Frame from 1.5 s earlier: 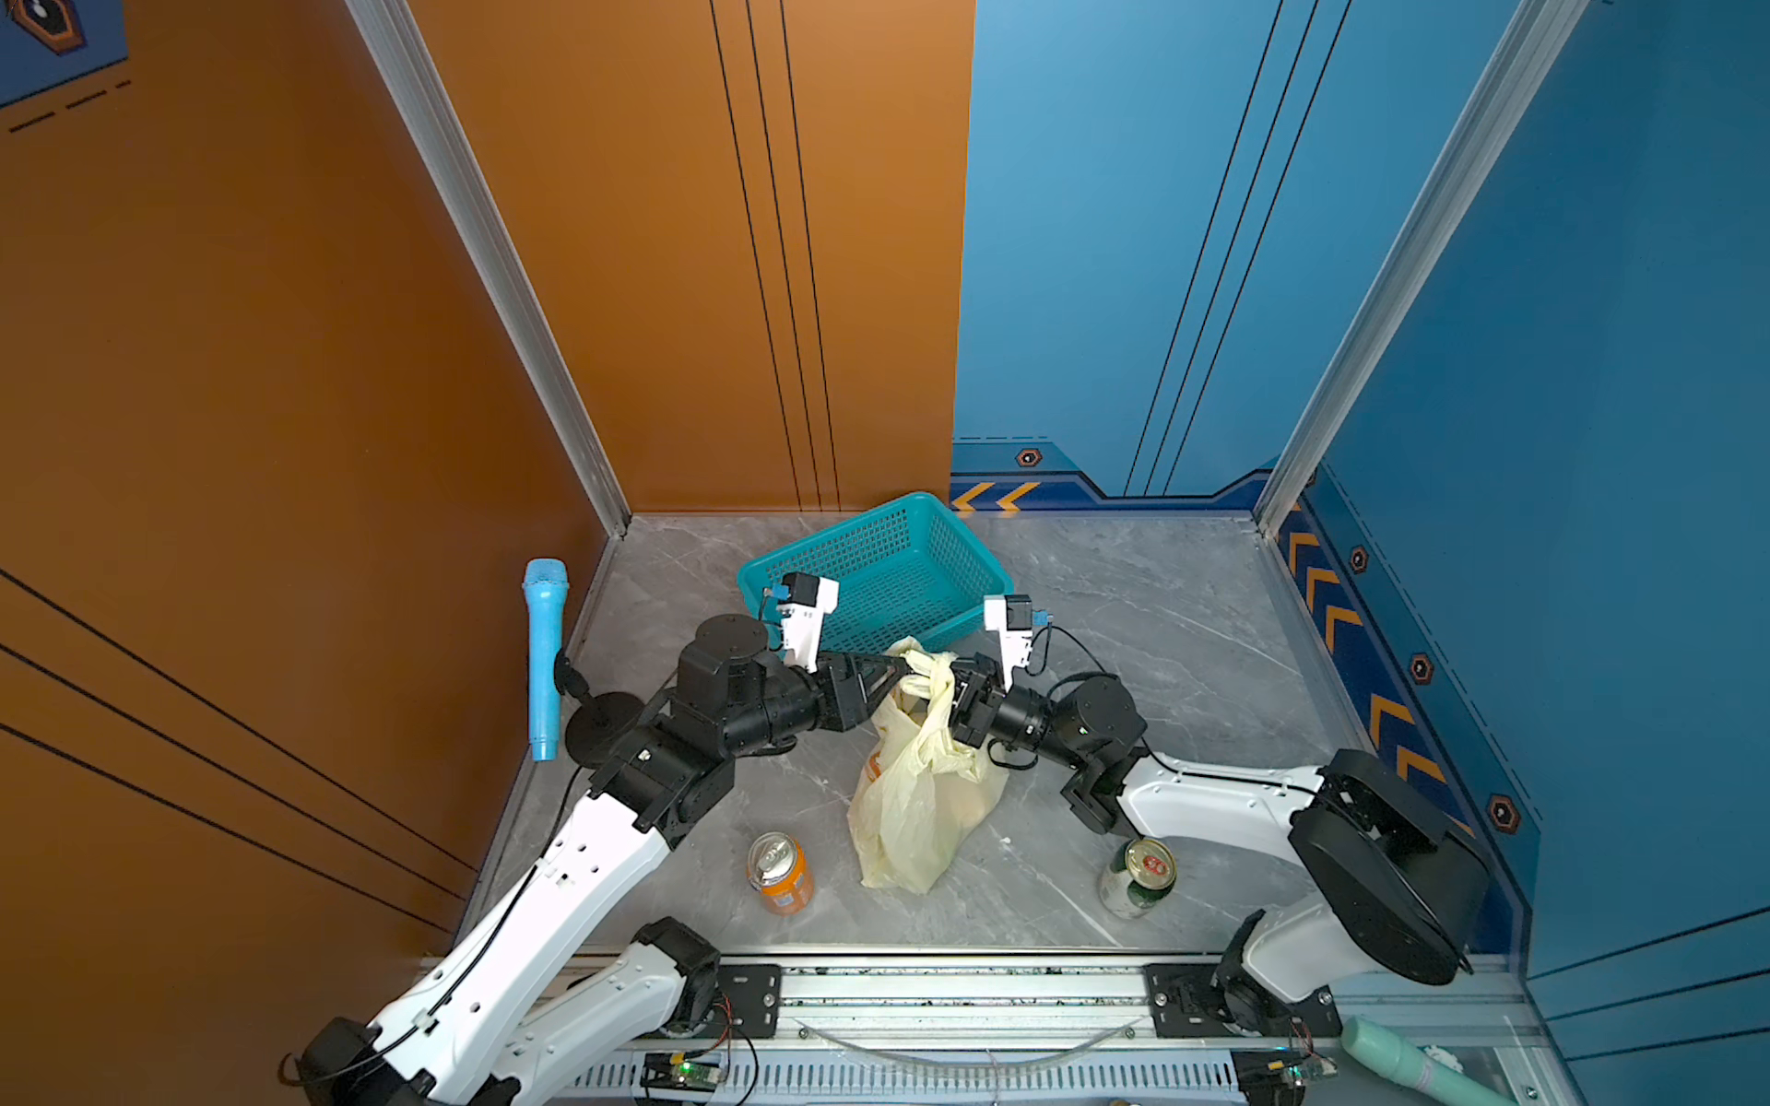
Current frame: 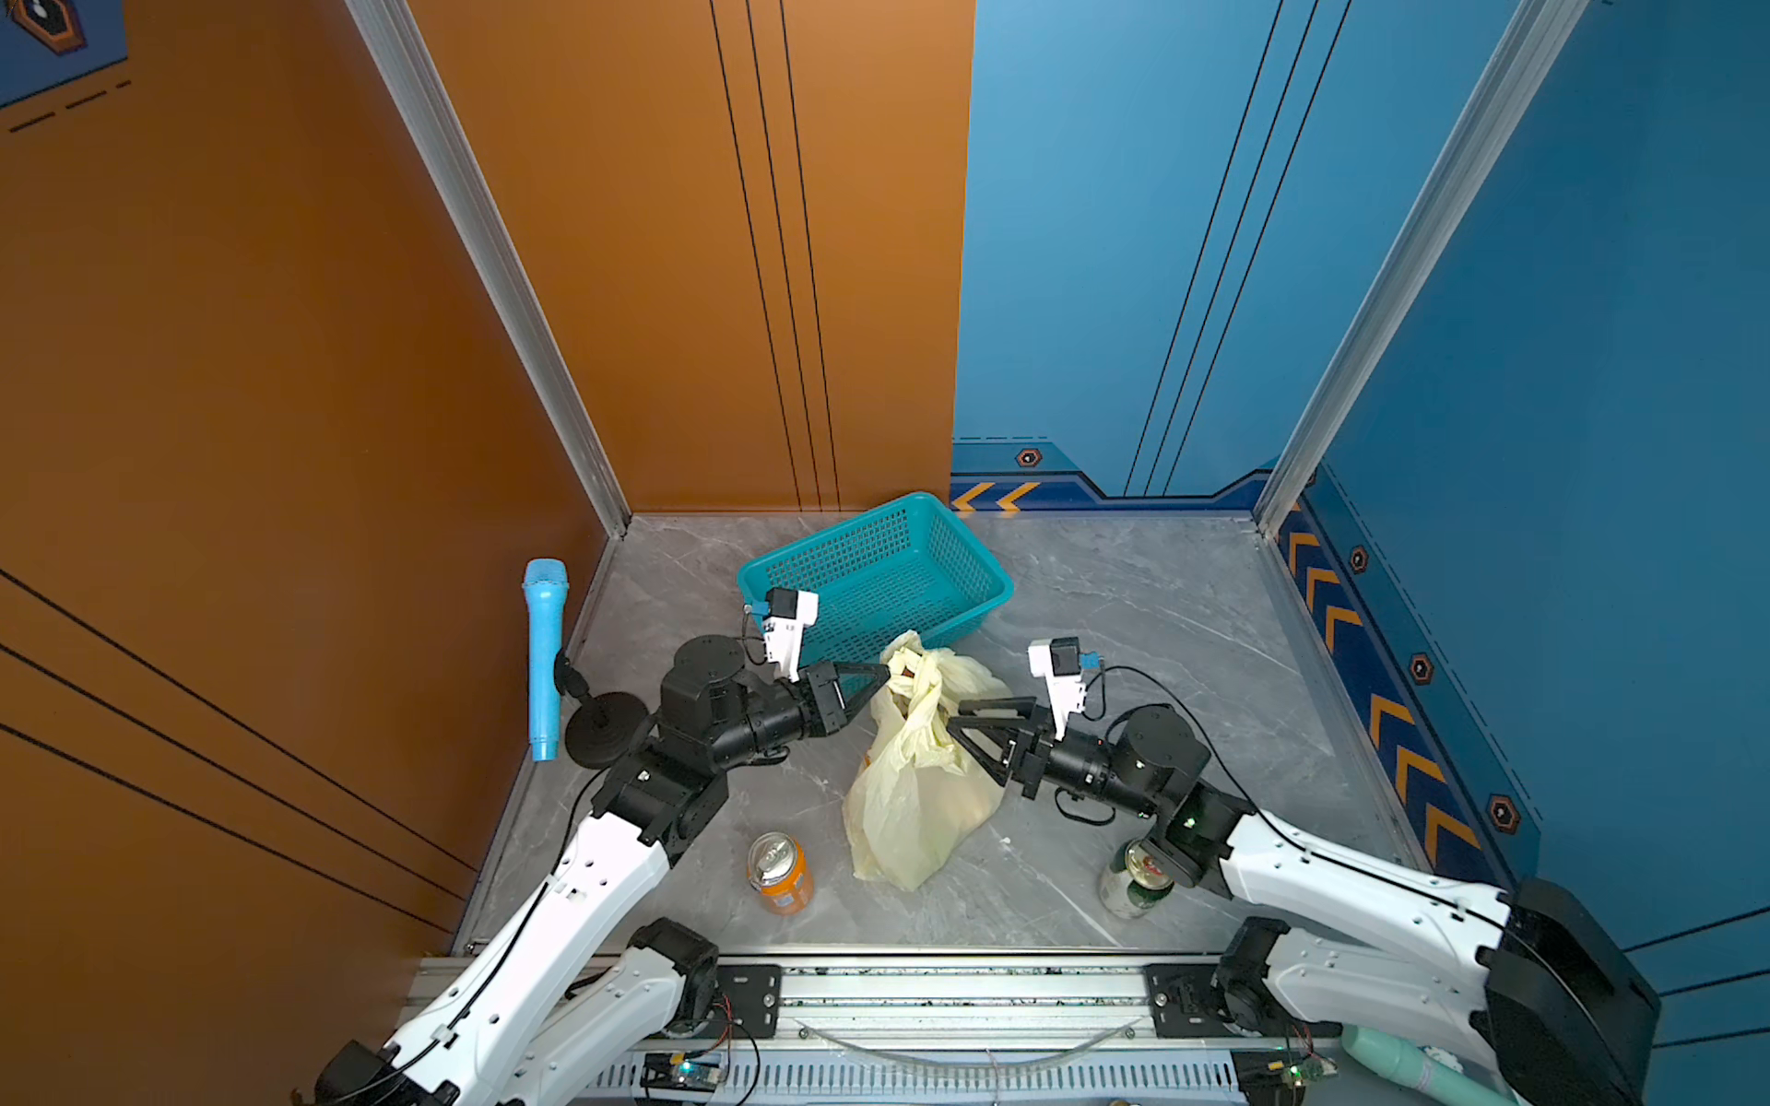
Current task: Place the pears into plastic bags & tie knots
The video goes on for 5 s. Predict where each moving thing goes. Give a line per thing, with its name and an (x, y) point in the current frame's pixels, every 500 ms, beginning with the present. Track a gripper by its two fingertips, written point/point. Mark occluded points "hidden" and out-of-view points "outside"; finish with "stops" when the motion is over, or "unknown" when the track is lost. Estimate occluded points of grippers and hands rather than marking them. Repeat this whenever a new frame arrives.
pale yellow plastic bag with fruit: (921, 766) (919, 766) (920, 768) (926, 774) (926, 774) (928, 772) (928, 770) (926, 769) (922, 769) (933, 769) (970, 769)
robot's left gripper: (886, 672)/(887, 672) (886, 675)/(887, 675) (858, 669)/(859, 669) (820, 688)/(821, 687) (811, 690)/(812, 689) (825, 669)/(850, 653) (875, 669)/(876, 668) (874, 669)/(875, 668) (871, 670)/(871, 669) (830, 652)/(831, 652) (791, 735)/(792, 735)
robot's right gripper: (949, 724)/(960, 708) (928, 752)/(941, 728) (961, 750)/(961, 749) (1014, 766)/(1016, 765) (1012, 763)/(1014, 762) (1012, 766)/(1014, 765) (996, 767)/(1014, 759) (944, 798)/(973, 776) (934, 801)/(966, 786) (981, 772)/(982, 772) (1098, 744)/(1099, 744)

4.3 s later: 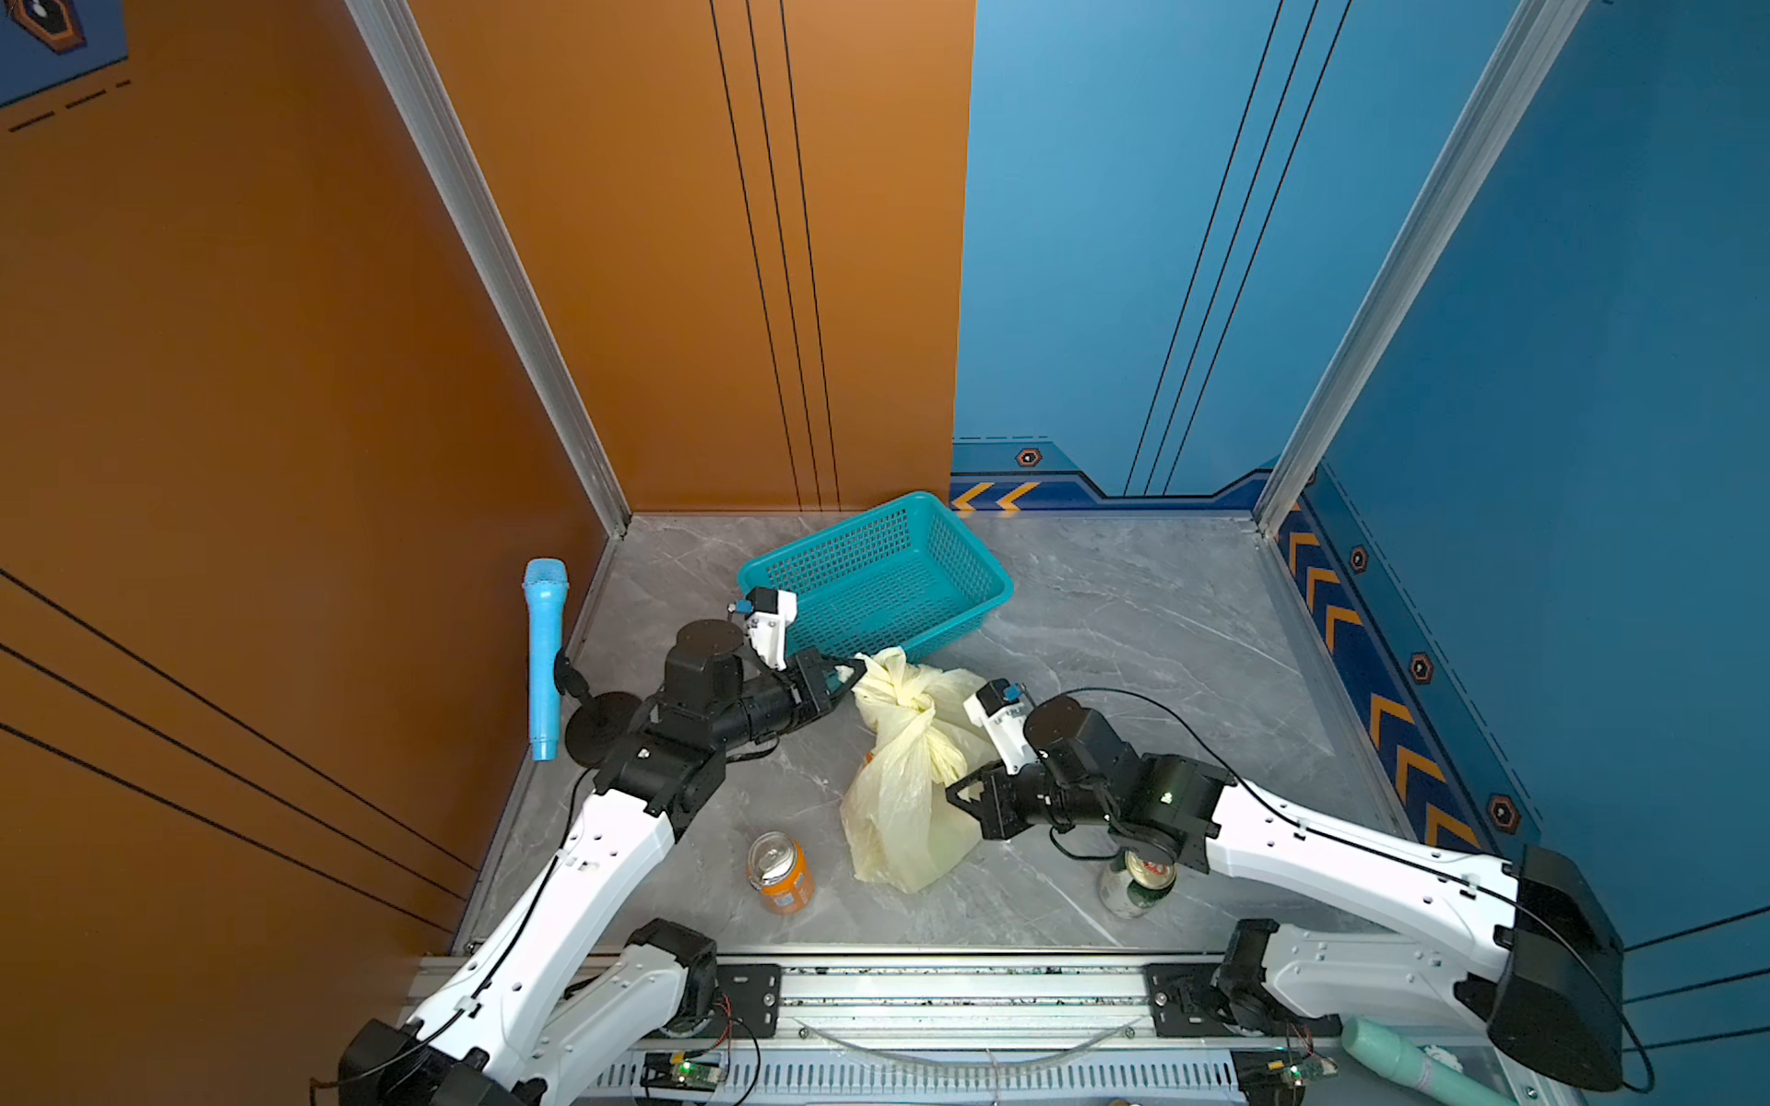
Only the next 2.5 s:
pale yellow plastic bag with fruit: (918, 769) (955, 769) (992, 769) (1029, 769) (1040, 767) (1048, 766)
robot's left gripper: (861, 667)/(862, 666) (799, 699)/(800, 698) (766, 735)/(777, 727) (633, 735)/(700, 697) (624, 745)/(693, 715) (651, 707)/(720, 692)
robot's right gripper: (949, 795)/(951, 794) (1058, 728)/(1059, 729) (1109, 746)/(1122, 756) (1199, 677)/(1272, 712) (1153, 653)/(1207, 677) (1225, 689)/(1294, 724)

